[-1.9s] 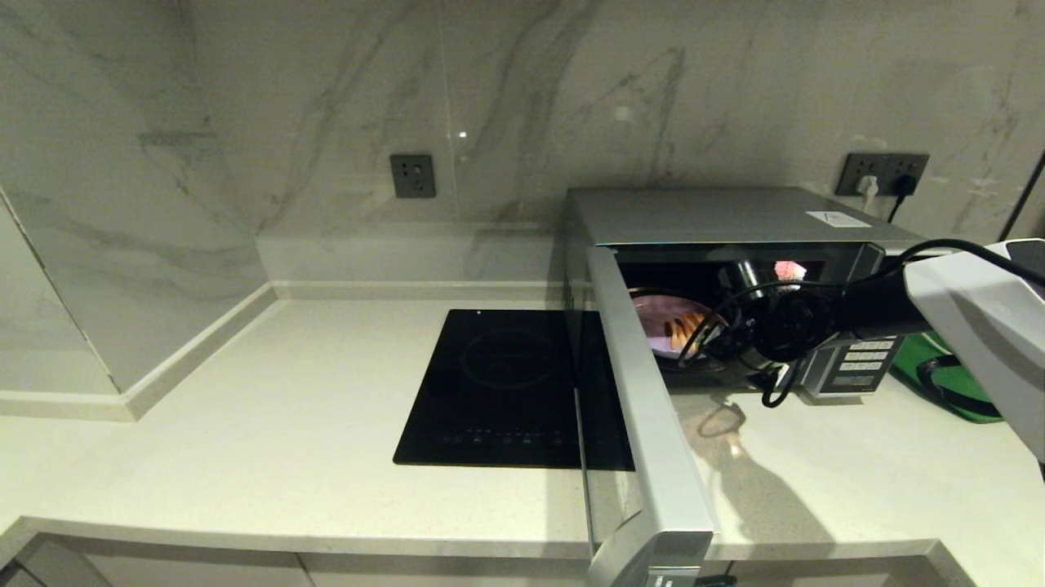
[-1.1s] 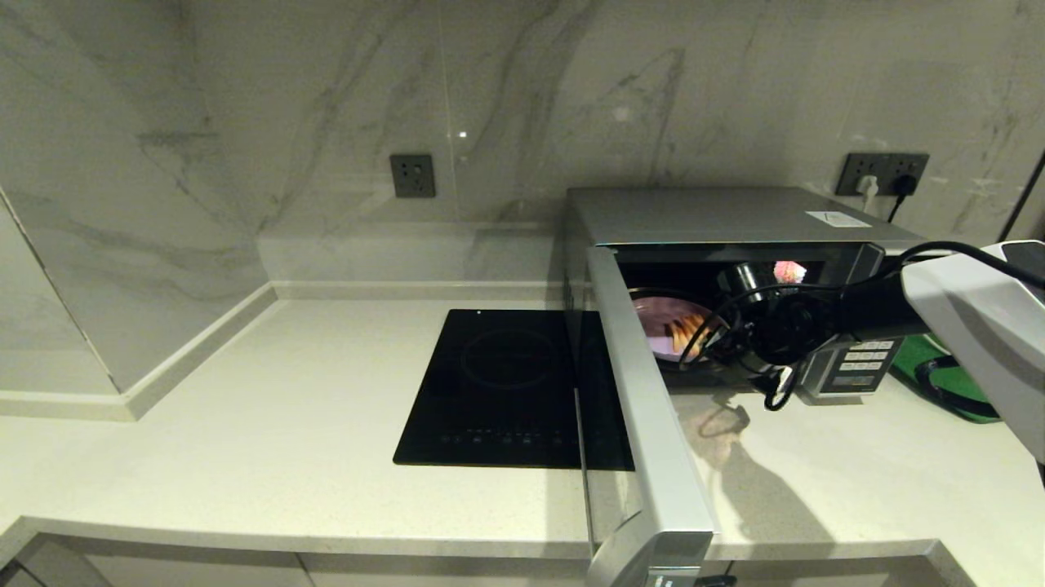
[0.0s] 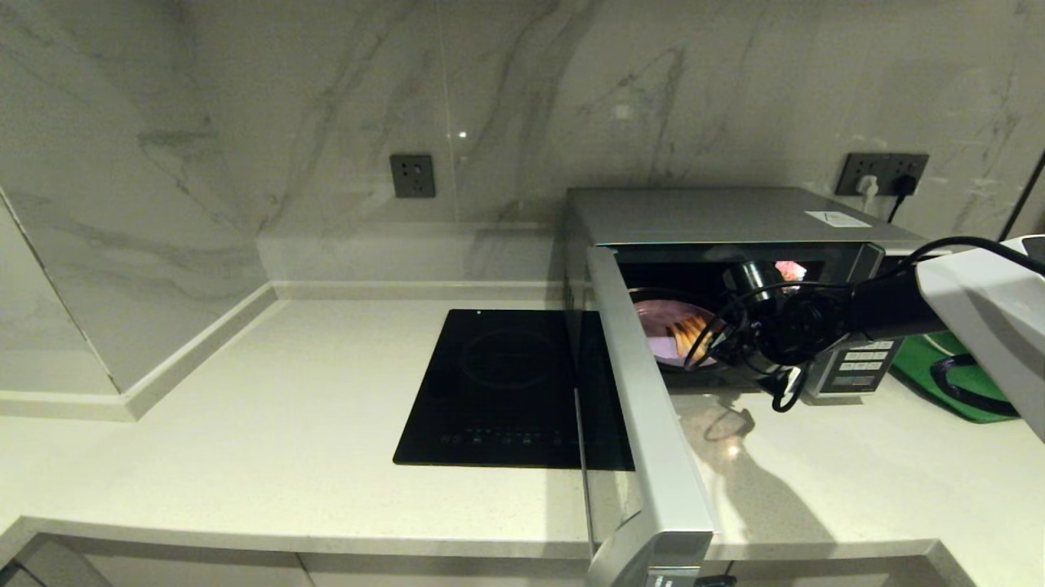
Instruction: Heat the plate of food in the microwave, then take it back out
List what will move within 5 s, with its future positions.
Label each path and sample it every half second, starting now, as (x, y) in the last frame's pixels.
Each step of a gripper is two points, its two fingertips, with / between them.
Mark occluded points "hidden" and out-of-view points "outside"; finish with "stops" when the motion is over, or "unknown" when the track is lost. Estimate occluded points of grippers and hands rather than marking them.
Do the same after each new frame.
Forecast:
purple plate of fries: (673, 333) (676, 334) (679, 342) (681, 345) (681, 337) (685, 330) (700, 328) (729, 333) (820, 366) (967, 414) (1037, 451)
robot's right gripper: (719, 341)/(773, 373) (726, 349)/(761, 369) (741, 360)/(742, 361) (742, 356)/(744, 357) (744, 335)/(746, 336) (748, 329)/(750, 330) (765, 329)/(767, 330) (799, 335)/(801, 337) (899, 374)/(901, 376) outside outside

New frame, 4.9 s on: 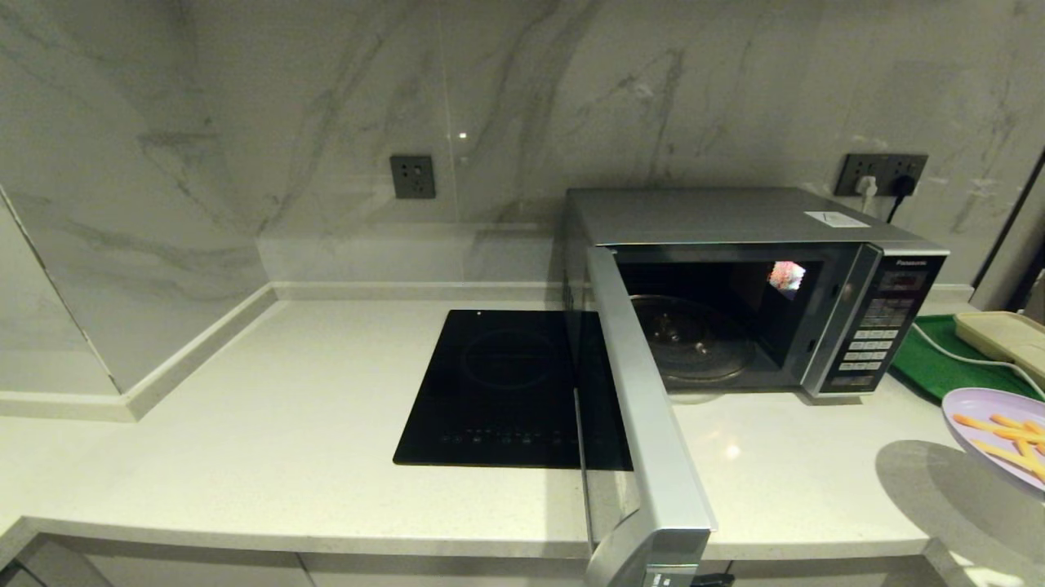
purple plate of fries: (1037, 448) (1041, 469) (1036, 479) (1028, 486) (1026, 485) stops

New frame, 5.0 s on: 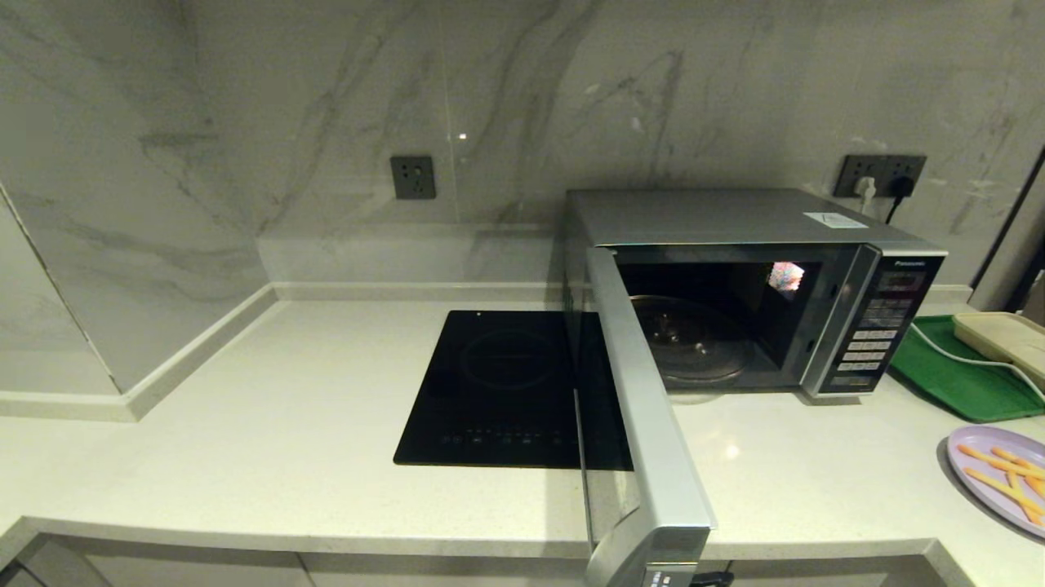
silver and black microwave door: (629, 421) (629, 421) (629, 421) (629, 421) (629, 421) (633, 422) (639, 425) (645, 427) (689, 426) (724, 416) (748, 400)
robot's right gripper: outside outside outside (1010, 270)/(1010, 270) (782, 305)/(783, 304) (655, 380)/(656, 378) (622, 426)/(623, 424) (631, 445)/(633, 443) (695, 413)/(697, 411) (761, 392)/(763, 390) (842, 390)/(844, 388)

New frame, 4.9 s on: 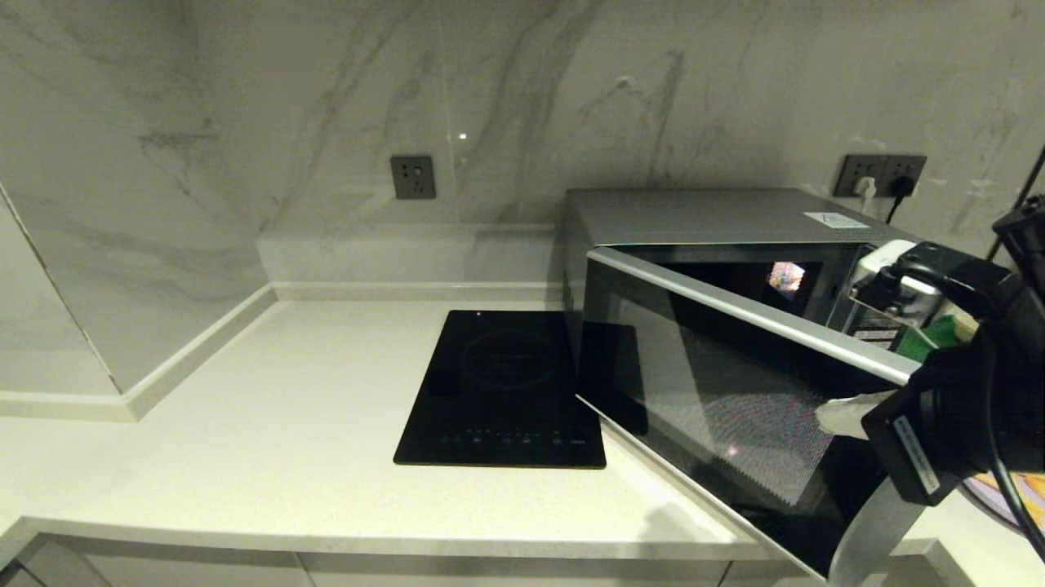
silver and black microwave door: (748, 401) (752, 391) (756, 381) (758, 374) (758, 369) (755, 357) (745, 339) (736, 329) (736, 329) (733, 326) (729, 324)
robot's right gripper: (832, 392)/(834, 391) (869, 337)/(872, 337) (866, 319)/(869, 319) (930, 322)/(933, 323) (951, 317)/(954, 318) (947, 308)/(949, 309) (908, 305)/(911, 305) (901, 281)/(903, 281) (878, 258)/(880, 259) (867, 259)/(869, 260) (861, 248)/(863, 249)

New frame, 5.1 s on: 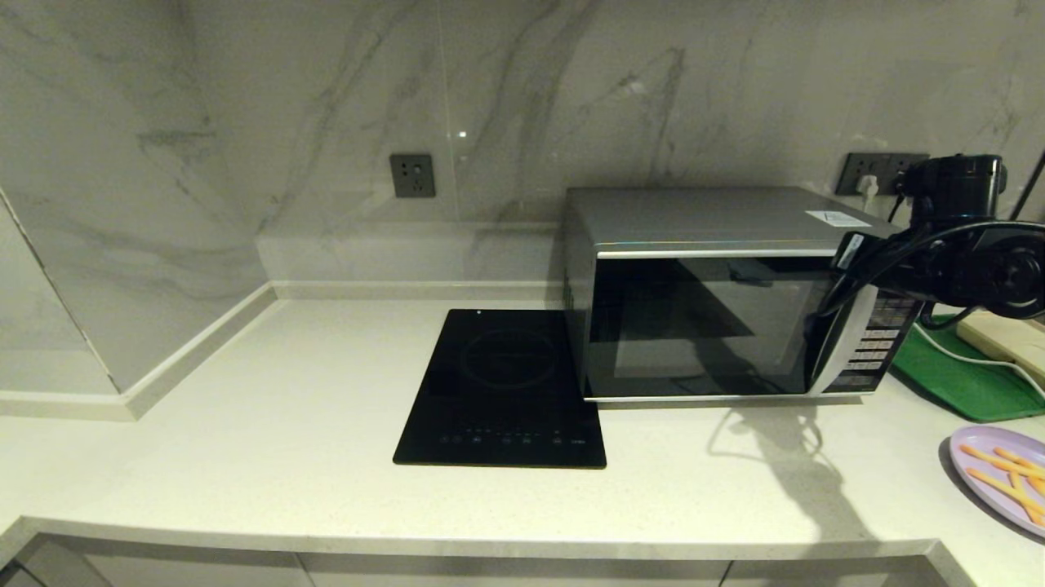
robot's right gripper: (861, 250)/(863, 250) (882, 244)/(884, 245) (1010, 241)/(1012, 241) outside outside outside outside outside stops

